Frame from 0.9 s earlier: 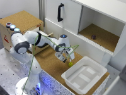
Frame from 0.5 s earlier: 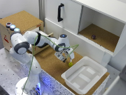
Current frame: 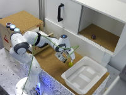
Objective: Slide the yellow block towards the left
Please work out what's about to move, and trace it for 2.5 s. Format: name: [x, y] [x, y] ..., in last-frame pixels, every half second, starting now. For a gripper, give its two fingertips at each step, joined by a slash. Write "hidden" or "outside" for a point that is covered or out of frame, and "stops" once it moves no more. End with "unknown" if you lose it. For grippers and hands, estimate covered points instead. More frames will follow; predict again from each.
gripper: [72, 59]/[68, 55] [75, 61]/[70, 57] [73, 61]/[69, 57] [70, 59]/[69, 58] [72, 62]/[72, 62] [73, 64]/[73, 64]

